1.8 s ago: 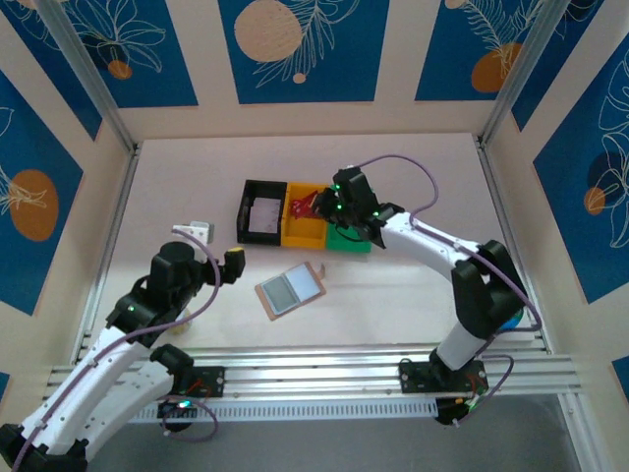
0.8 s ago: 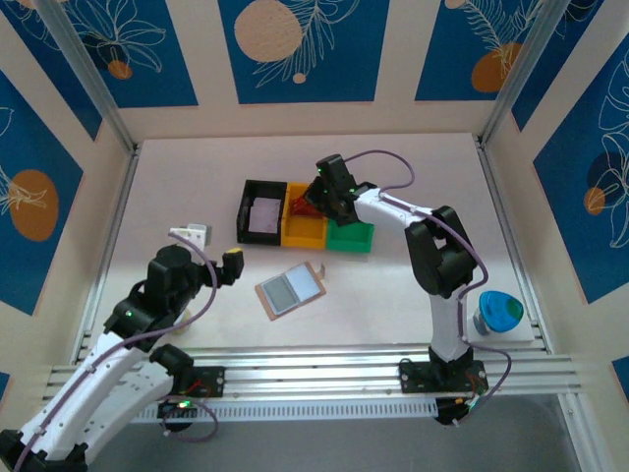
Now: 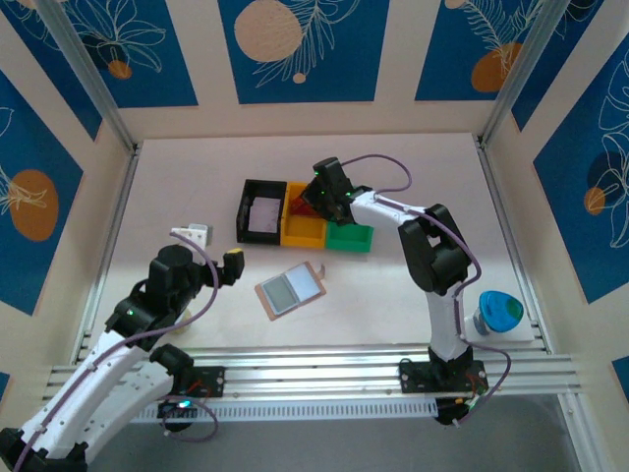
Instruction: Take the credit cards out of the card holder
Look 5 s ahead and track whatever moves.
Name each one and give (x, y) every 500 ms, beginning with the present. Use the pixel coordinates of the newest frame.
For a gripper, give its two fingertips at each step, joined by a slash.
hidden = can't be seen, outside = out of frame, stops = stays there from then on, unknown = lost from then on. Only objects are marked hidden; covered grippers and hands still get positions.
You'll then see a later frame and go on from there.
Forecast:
robot's left gripper: (199, 245)/(237, 250) (199, 245)/(237, 250) (200, 245)/(237, 250) (200, 245)/(237, 250) (201, 246)/(238, 251) (201, 246)/(238, 251) (202, 247)/(239, 252) (219, 253)/(254, 260) (236, 292)/(269, 286) (249, 301)/(279, 288) (262, 299)/(288, 285)
robot's right gripper: (307, 197)/(308, 197) (308, 197)/(309, 198) (306, 195)/(310, 199) (308, 197)/(314, 202) (312, 195)/(319, 201) (314, 196)/(322, 203) (318, 186)/(325, 193) (309, 216)/(316, 219) (309, 269)/(312, 269) (307, 281)/(309, 281) (308, 280)/(309, 280)

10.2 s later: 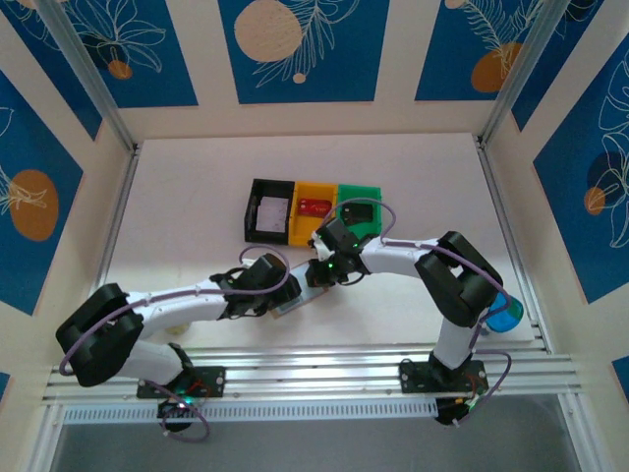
robot's left gripper: (274, 300)/(295, 290) (272, 302)/(293, 293) (268, 303)/(290, 294) (269, 303)/(291, 294) (272, 302)/(292, 293) (275, 299)/(292, 292) (279, 295)/(296, 288) (283, 293)/(300, 286) (288, 287)/(306, 281) stops

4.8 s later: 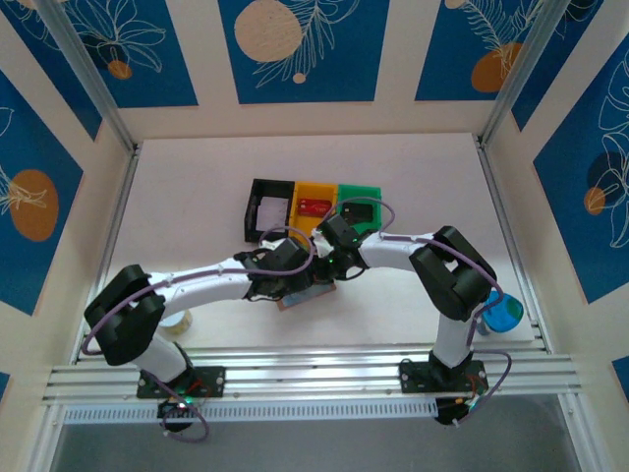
robot's left gripper: (288, 285)/(305, 280) (288, 284)/(305, 279) (288, 282)/(304, 277) (287, 279)/(303, 275) (290, 277)/(304, 274) (300, 274)/(313, 270) (305, 270)/(318, 266) (297, 261)/(311, 257) (291, 270)/(304, 266) (290, 277)/(303, 273) (300, 275)/(313, 272)
robot's right gripper: (306, 282)/(306, 282) (306, 282)/(306, 282) (306, 282)/(306, 282) (306, 282)/(306, 282) (307, 282)/(307, 282) (312, 280)/(312, 280) (314, 275)/(314, 275) (310, 270)/(312, 271) (313, 269)/(315, 270) (323, 261)/(325, 261) (317, 271)/(317, 271)

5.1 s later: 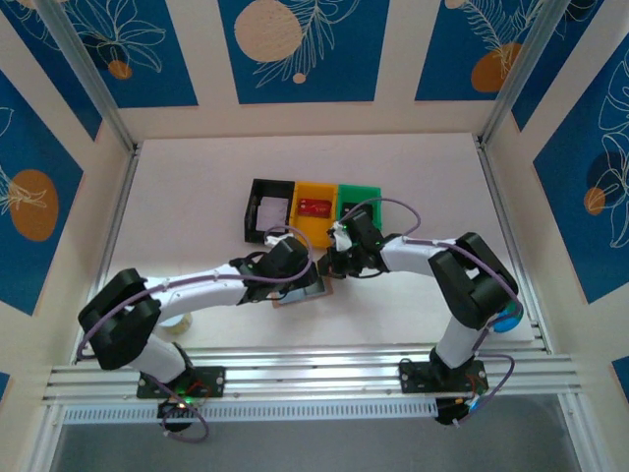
robot's left gripper: (300, 276)/(313, 273) (301, 279)/(312, 276) (300, 280)/(311, 277) (299, 282)/(309, 279) (299, 282)/(308, 280) (300, 280)/(307, 278) (298, 280)/(305, 278) (297, 278)/(304, 276) (293, 275)/(300, 273) (295, 274)/(301, 272) (300, 273)/(305, 271)

